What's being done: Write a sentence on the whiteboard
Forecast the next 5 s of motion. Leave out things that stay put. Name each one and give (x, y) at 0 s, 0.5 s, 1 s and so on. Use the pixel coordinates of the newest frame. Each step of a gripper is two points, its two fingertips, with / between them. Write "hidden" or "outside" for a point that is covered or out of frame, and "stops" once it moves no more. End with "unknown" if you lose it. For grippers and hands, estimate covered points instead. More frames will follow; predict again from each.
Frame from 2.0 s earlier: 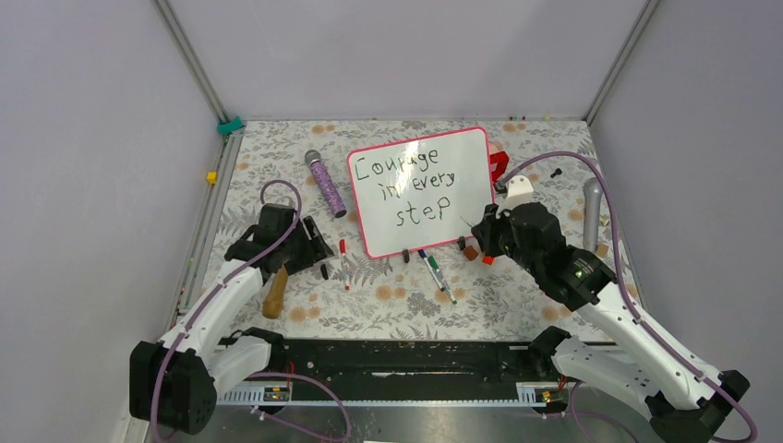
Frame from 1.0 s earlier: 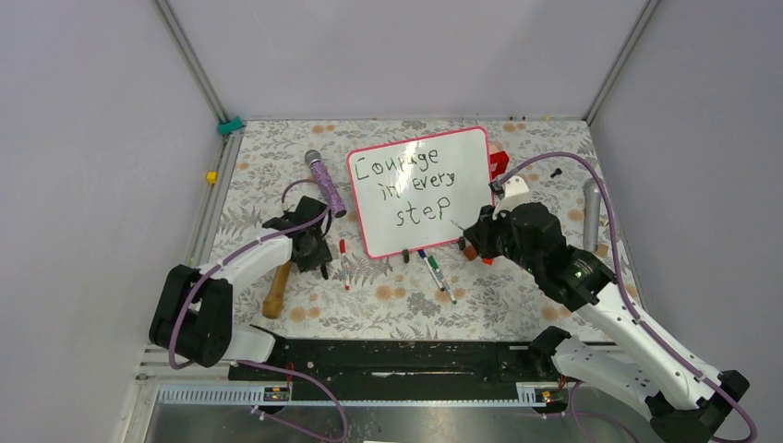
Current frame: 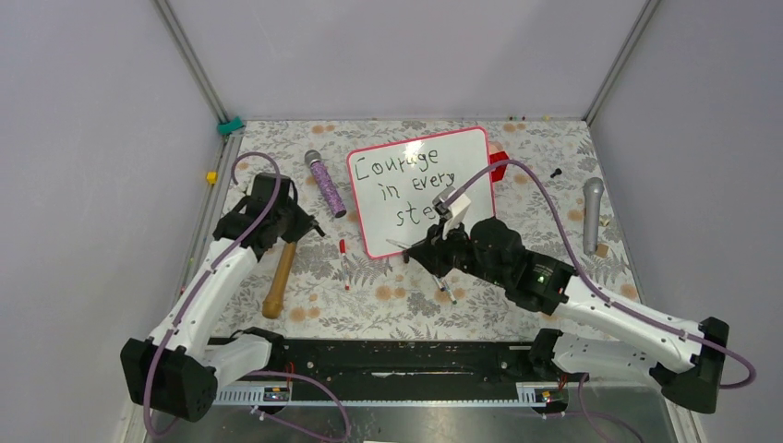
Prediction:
black marker cap: (319, 230) (336, 229) (341, 230) (342, 229) (342, 229) (341, 230) (341, 230) (342, 228) (340, 230) hidden hidden
white marker with black tip: (409, 250) (380, 251) (371, 246) (368, 245) (367, 246) (366, 246) (366, 246) (366, 245) (361, 245) (344, 247) hidden
robot's left gripper: (313, 224)/(314, 224) (332, 225)/(332, 224) (337, 227)/(338, 226) (337, 224)/(338, 223) (337, 224)/(338, 223) (337, 226)/(337, 225) (337, 227)/(337, 226) (338, 225)/(339, 224) (338, 229)/(338, 228) (339, 228)/(339, 227) (348, 245)/(348, 244)
robot's right gripper: (409, 249)/(411, 246) (375, 251)/(378, 248) (365, 244)/(367, 241) (365, 244)/(367, 242) (365, 246)/(367, 244) (365, 245)/(368, 243) (365, 245)/(368, 243) (363, 244)/(365, 242) (355, 243)/(358, 240) (349, 238)/(352, 236) (360, 252)/(362, 250)

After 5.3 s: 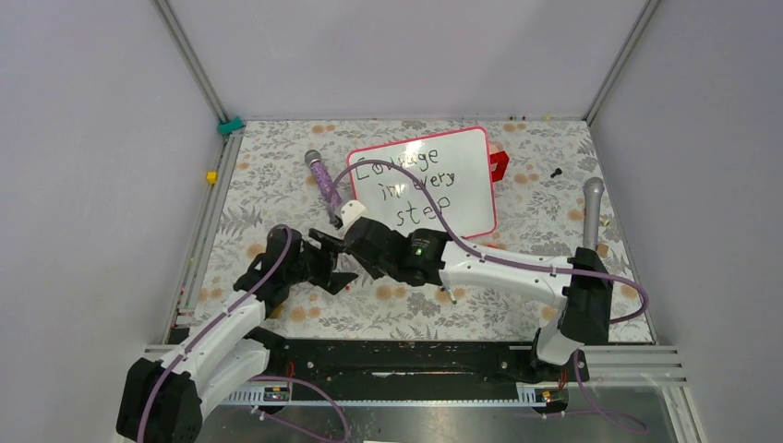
black marker cap: hidden hidden hidden (379, 272) (363, 290) (359, 295) stops
white marker with black tip: hidden hidden hidden (401, 275) (382, 300) (378, 305) stops
robot's left gripper: (356, 273)/(360, 247) (331, 274)/(342, 247) (306, 262)/(326, 241) (310, 246)/(335, 236) (311, 245)/(337, 238) (299, 239)/(327, 232) (265, 227)/(299, 217) (265, 221)/(300, 217) (267, 212)/(302, 209) stops
robot's right gripper: (368, 258)/(371, 255) (397, 286)/(399, 283) (406, 295)/(408, 293) (390, 275)/(393, 274) (375, 275)/(399, 269) (453, 237)/(480, 235) (508, 224)/(530, 225) (528, 199)/(551, 202) (523, 198)/(549, 200) (516, 220)/(543, 223) (506, 212)/(540, 213)

